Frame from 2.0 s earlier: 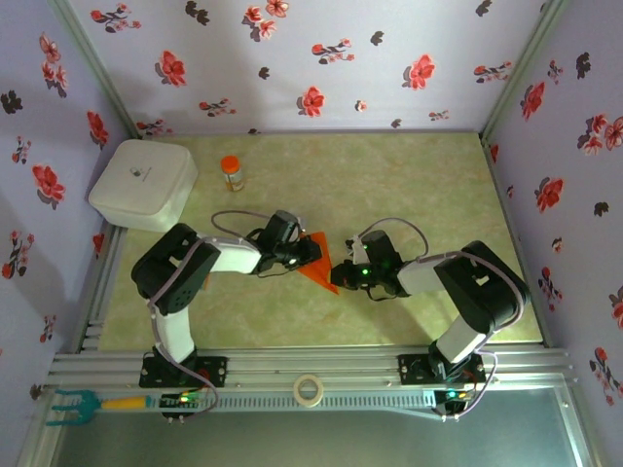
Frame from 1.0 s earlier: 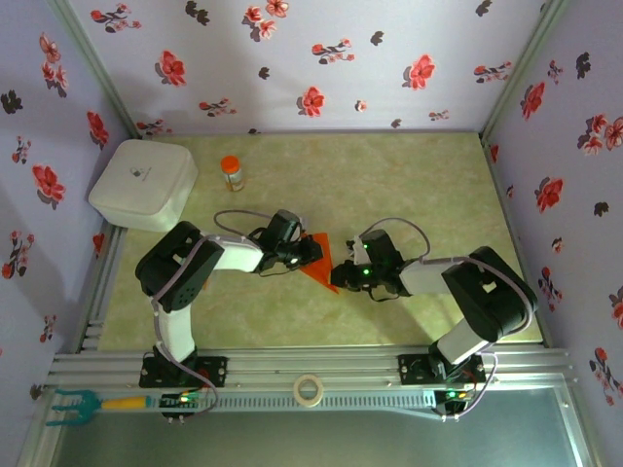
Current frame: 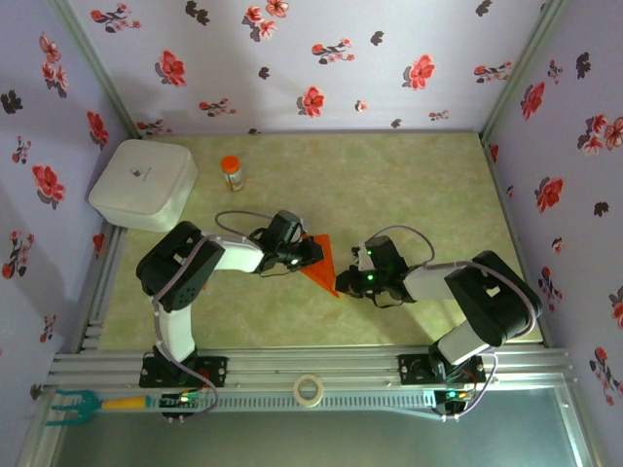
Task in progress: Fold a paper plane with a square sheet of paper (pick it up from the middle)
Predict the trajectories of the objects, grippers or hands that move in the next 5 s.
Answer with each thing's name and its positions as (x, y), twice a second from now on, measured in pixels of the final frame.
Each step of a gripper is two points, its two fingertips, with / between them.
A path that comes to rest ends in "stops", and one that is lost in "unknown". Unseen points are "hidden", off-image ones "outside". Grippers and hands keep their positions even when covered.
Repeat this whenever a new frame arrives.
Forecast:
robot's right gripper: (334, 287)/(335, 288) (336, 289)/(339, 290) (330, 277)/(337, 279) (332, 280)/(334, 281) (334, 288)/(336, 288) (334, 289)/(335, 289) (333, 292)/(334, 293) (334, 294)/(335, 294) (336, 296)/(337, 296) stops

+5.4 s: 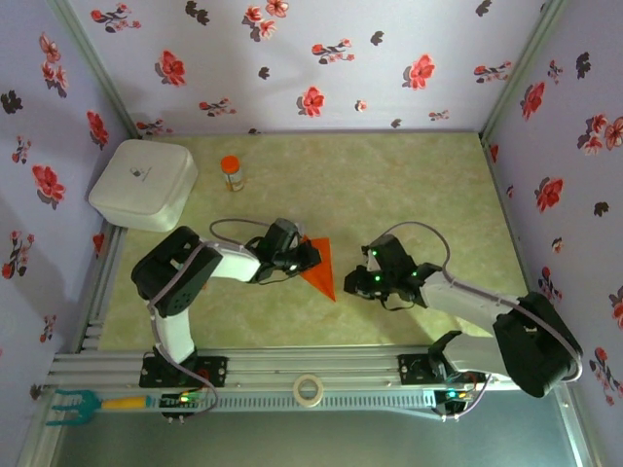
robot's right gripper: (344, 287)/(347, 289) (320, 275)/(321, 276) (321, 282)/(321, 282) (325, 288)/(325, 289) (331, 299)/(331, 299) (335, 304)/(335, 304) (324, 280)/(325, 280) stops

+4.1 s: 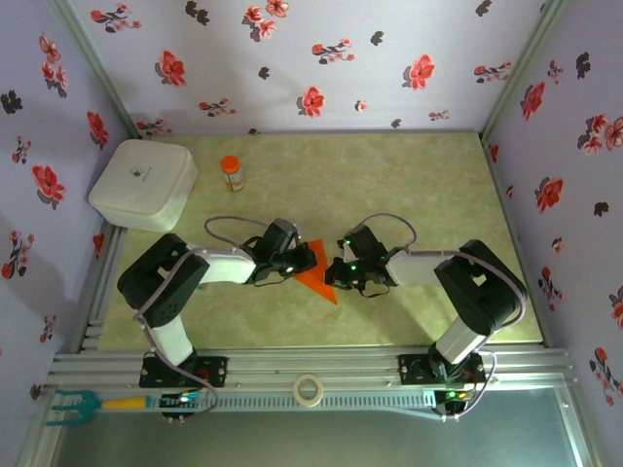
robot's left gripper: (315, 262)/(316, 261) (323, 271)/(323, 271) (315, 262)/(315, 262) (302, 250)/(302, 250) (293, 241)/(293, 241) (300, 236)/(301, 235) (316, 265)/(316, 265) stops
robot's right gripper: (326, 282)/(327, 282) (326, 283)/(327, 283) (326, 283)/(327, 283) (326, 282)/(326, 282) (326, 282)/(326, 283) (326, 282)/(326, 283) (326, 282)/(326, 282) (320, 279)/(321, 279) (319, 283)/(320, 283) (334, 301)/(334, 301) (332, 287)/(332, 287)

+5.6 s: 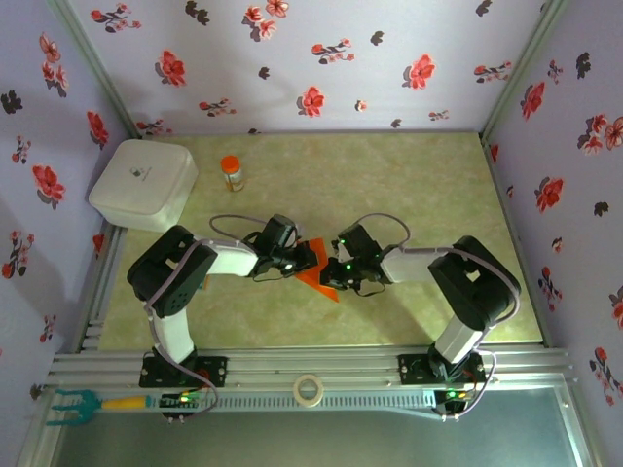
orange folded paper: (312, 267) (312, 267) (312, 267) (312, 267) (312, 267) (313, 266) (313, 266) (339, 232) (351, 222) (359, 218) (337, 255)
robot's left gripper: (317, 263)/(317, 263) (317, 263)/(317, 263) (317, 263)/(317, 263) (317, 262)/(317, 262) (317, 262)/(317, 262) (317, 262)/(317, 262) (316, 262)/(318, 260) (301, 237)/(309, 234) (279, 241)/(288, 237) (272, 240)/(281, 236) (258, 241)/(268, 236)
robot's right gripper: (321, 284)/(321, 284) (338, 304)/(339, 304) (341, 297)/(343, 298) (334, 296)/(342, 301) (333, 293)/(340, 298) (330, 284)/(337, 289) (332, 285)/(333, 285) (352, 258)/(352, 258) (370, 252)/(370, 252) (374, 248)/(374, 248) (349, 277)/(351, 275)

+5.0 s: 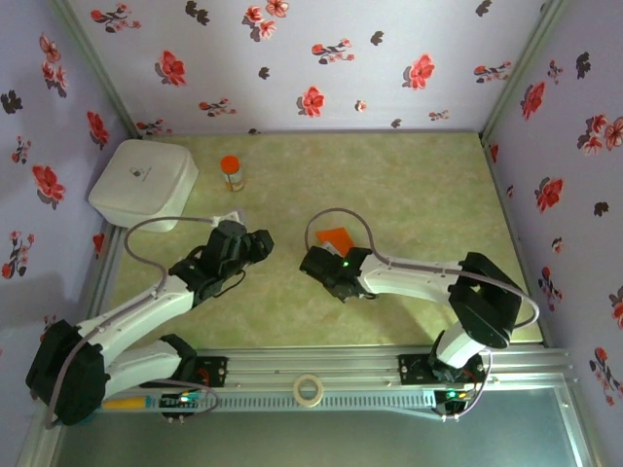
robot's left gripper: (258, 241)/(268, 236) (257, 243)/(267, 238) (271, 249)/(279, 245) (282, 250)/(288, 247) (308, 244)/(310, 243) (336, 245)/(337, 244) (339, 254)/(340, 253) (335, 261)/(336, 261) stops
robot's right gripper: (349, 277)/(351, 275) (333, 278)/(343, 272) (337, 268)/(340, 269) (336, 276)/(339, 277) (338, 268)/(340, 272) (366, 259)/(370, 264) (361, 265)/(369, 272) (357, 265)/(366, 274) (354, 260)/(362, 268) (351, 256)/(358, 264) (346, 253)/(352, 259)

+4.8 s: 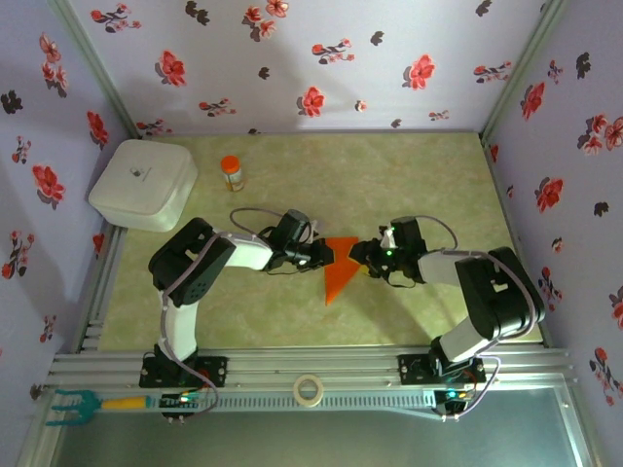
robot's left gripper: (335, 262)/(335, 262) (335, 262)/(335, 262) (330, 262)/(334, 260) (326, 258)/(333, 257) (325, 262)/(335, 264) (336, 275)/(352, 283) (335, 278)/(348, 288) (330, 279)/(338, 286) (331, 278)/(339, 286) (332, 280)/(337, 284) (335, 282)/(336, 282)
robot's right gripper: (349, 256)/(355, 263) (347, 250)/(351, 254) (351, 256)/(351, 256) (358, 257)/(358, 258) (359, 256)/(359, 256) (358, 254)/(358, 254) (358, 253)/(358, 253) (358, 253)/(359, 254) (358, 253)/(359, 254) (359, 255)/(359, 255) (363, 245)/(368, 253)

